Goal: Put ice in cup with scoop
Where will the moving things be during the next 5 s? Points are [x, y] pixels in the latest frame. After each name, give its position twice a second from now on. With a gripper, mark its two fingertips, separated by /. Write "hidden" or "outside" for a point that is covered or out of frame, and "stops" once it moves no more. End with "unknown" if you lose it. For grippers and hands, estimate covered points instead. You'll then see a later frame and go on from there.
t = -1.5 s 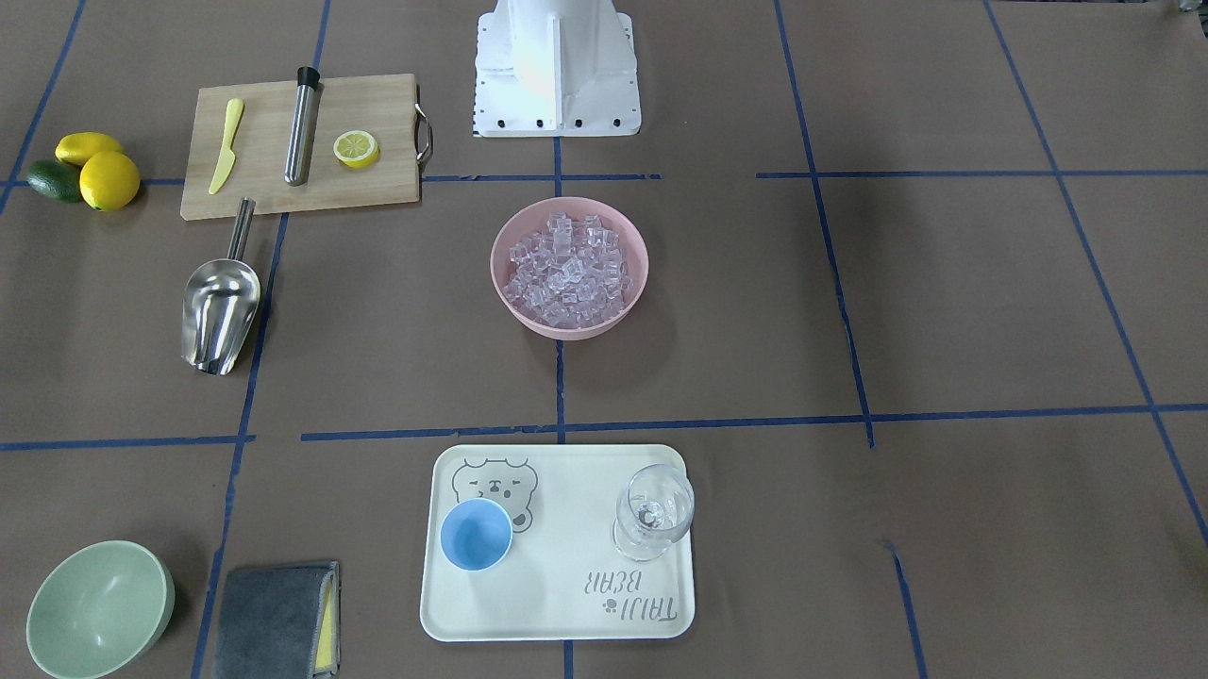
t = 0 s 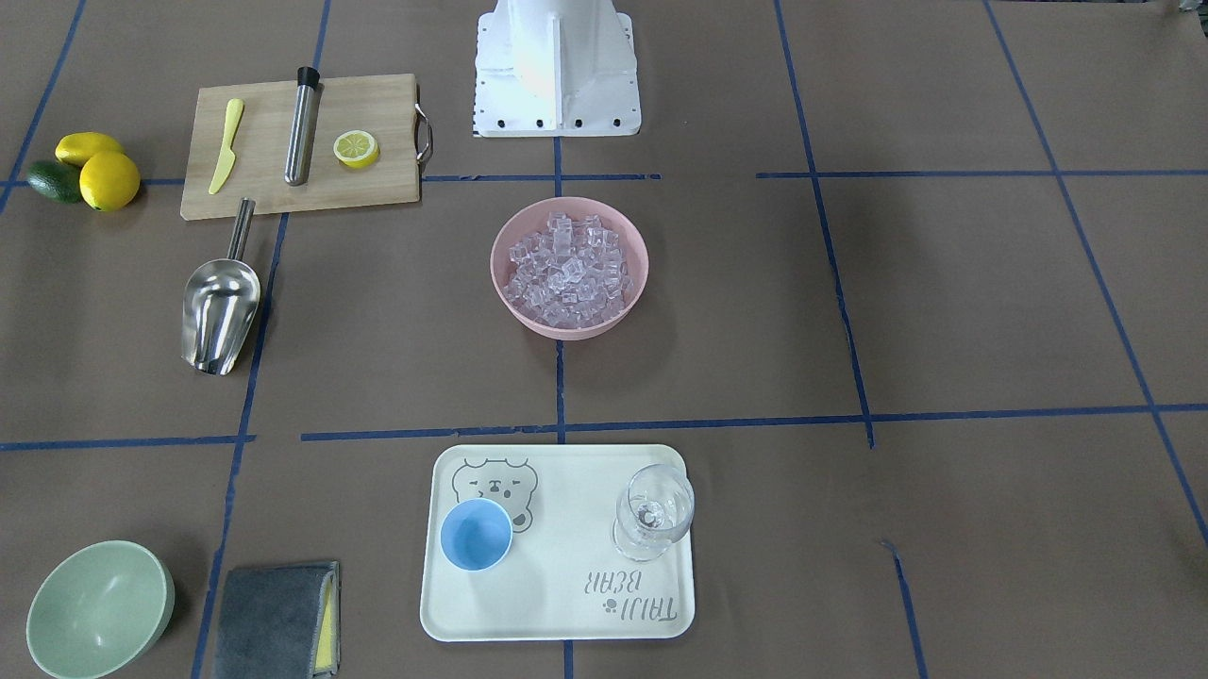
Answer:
robot's left gripper: outside outside [1141, 336]/[1069, 285] [876, 337]/[841, 272] [730, 325]/[712, 263] [688, 332]/[672, 276] [682, 331]/[667, 274] stops
robot's right gripper: outside outside outside outside outside [74, 261]/outside [189, 237]/[116, 243] [245, 220]/[181, 220] [255, 223]/[205, 223] [260, 222]/[221, 223] [253, 221]/[239, 222]

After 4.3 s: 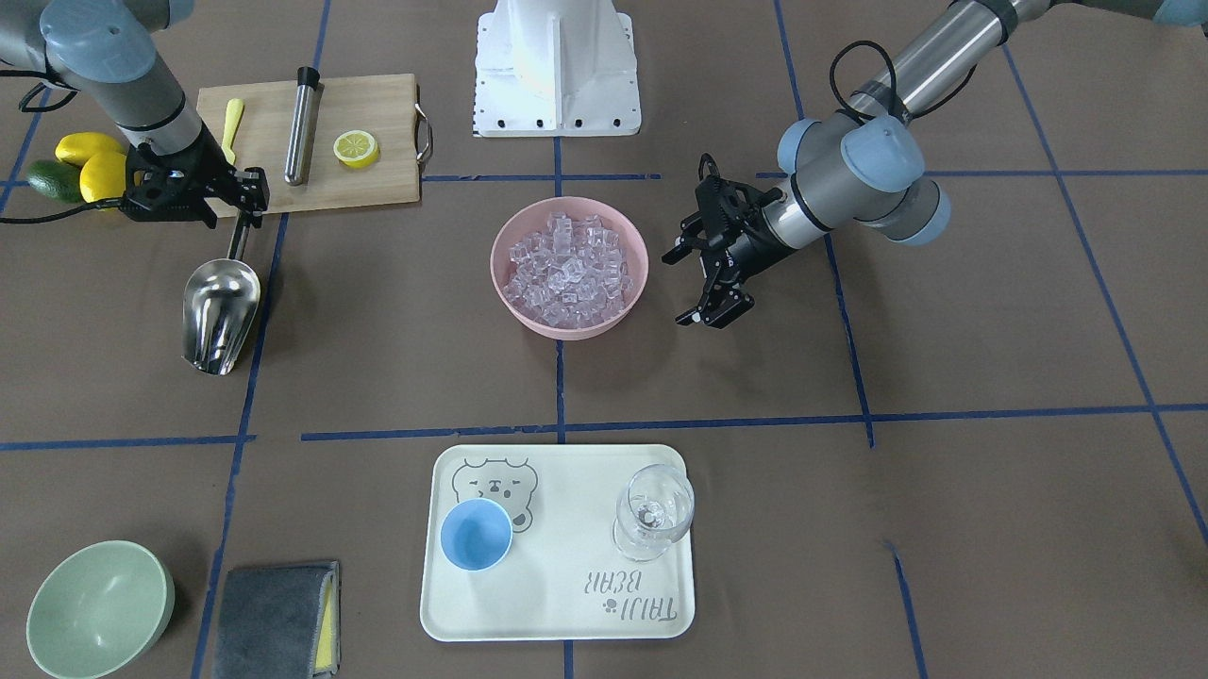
metal scoop: [223, 306] [230, 305] [238, 304] [266, 291] [316, 265] [387, 238] [454, 215] [471, 212] [488, 209] [504, 213] [518, 221]
robot's left gripper: [676, 328]/[662, 271] [676, 327]/[661, 270] [675, 326]/[661, 269] [675, 326]/[661, 269] [666, 318]/[654, 262] [653, 310]/[642, 257] stops
robot's right gripper: [260, 222]/[215, 223] [258, 221]/[232, 222] [260, 220]/[245, 221] [261, 218]/[245, 222] [270, 202]/[256, 210] [343, 173]/[329, 182] [389, 142]/[375, 151] [404, 135]/[391, 144] [409, 135]/[398, 145] [415, 135]/[405, 144] [438, 150]/[429, 160]

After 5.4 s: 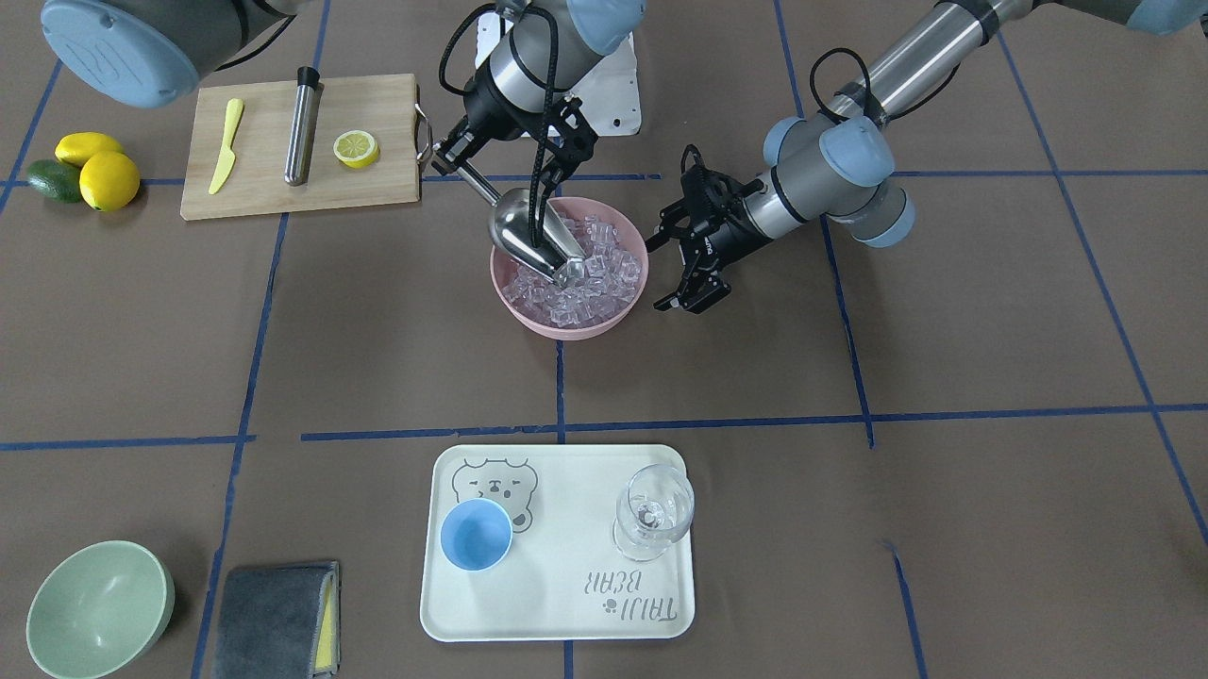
metal scoop: [530, 228] [543, 232] [552, 235] [553, 237] [555, 239] [531, 257] [501, 279] [468, 318] [425, 395] [385, 466] [388, 463]
small portion of clear ice cubes: [574, 277] [585, 278] [593, 278] [596, 275] [598, 272] [575, 293] [546, 318] [512, 359] [464, 432] [424, 502] [463, 525]
robot's right gripper: [448, 159]/[439, 169] [460, 172]/[451, 182] [469, 178]/[461, 188] [479, 189]/[471, 199] [466, 196]/[458, 206] [460, 192]/[451, 201] [440, 198]/[428, 208] [381, 252]/[365, 261] [327, 328]/[310, 338] [304, 361]/[287, 372] [292, 353]/[275, 366]

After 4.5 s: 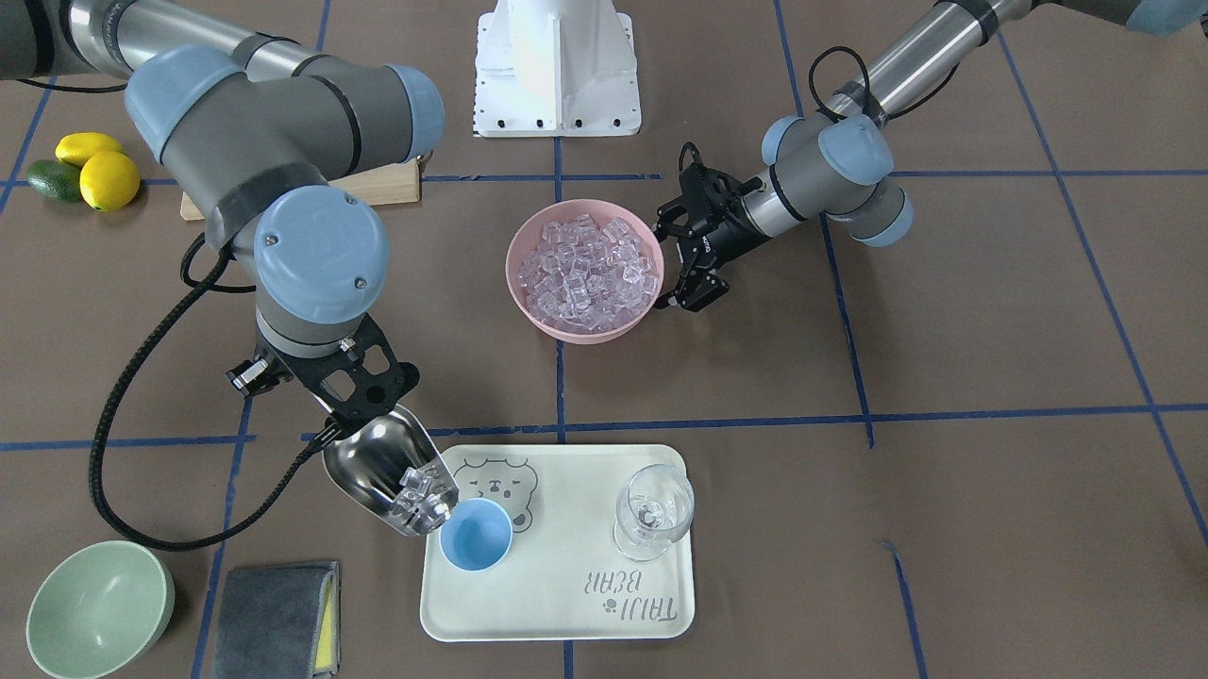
metal scoop: [385, 466] [388, 463] [369, 468] [337, 477] [305, 486] [229, 439] [163, 368] [161, 328] [169, 309] [187, 314] [200, 317]
small portion of clear ice cubes: [421, 500] [460, 523] [477, 533] stops
robot's right gripper: [304, 360]/[287, 371] [293, 354]/[277, 367] [289, 352]/[273, 365] [284, 354]/[266, 367] [270, 353]/[248, 363] [224, 307]/[201, 313] [184, 218]/[163, 218] [210, 194]/[190, 193] [214, 215]/[197, 213] [223, 222]/[207, 221] [233, 233]/[213, 232]

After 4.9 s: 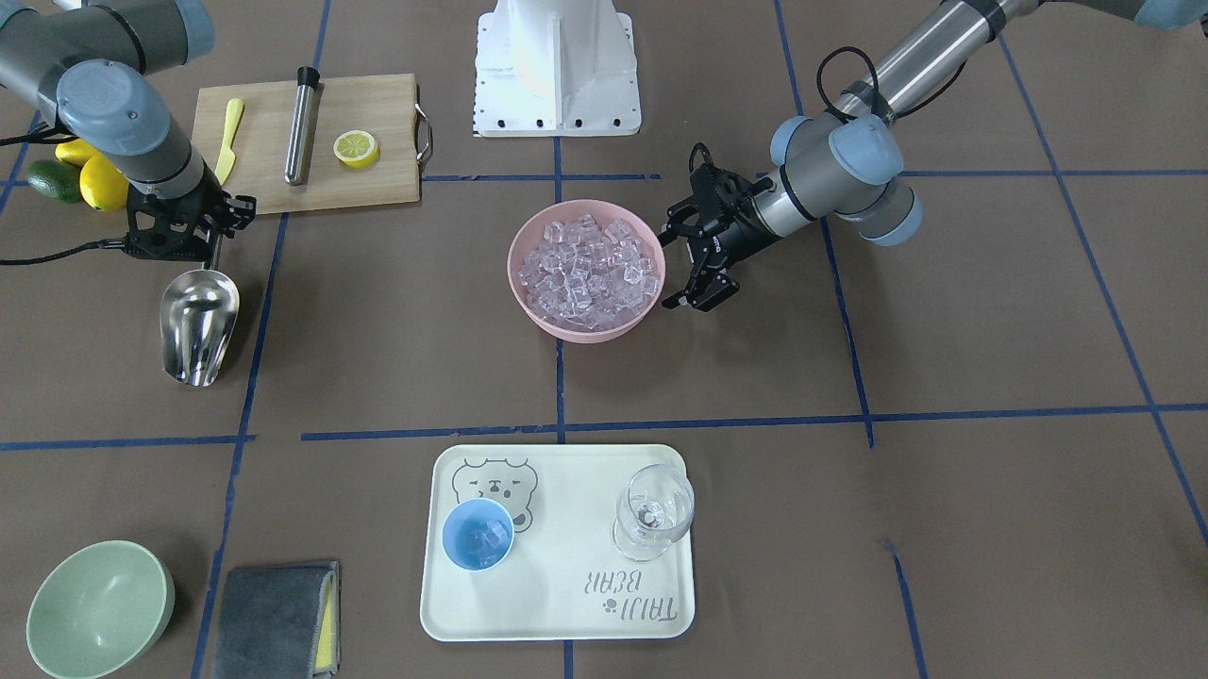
robot's left gripper: [660, 311]/[645, 256] [660, 310]/[645, 256] [660, 308]/[645, 253] [668, 309]/[652, 254] [708, 327]/[686, 272] [805, 367]/[770, 313] [1021, 386]/[955, 339] outside/[1168, 331] outside outside outside
robot's right gripper: [231, 231]/[215, 230] [258, 233]/[195, 230] [187, 268]/[109, 270] outside outside outside outside outside stops

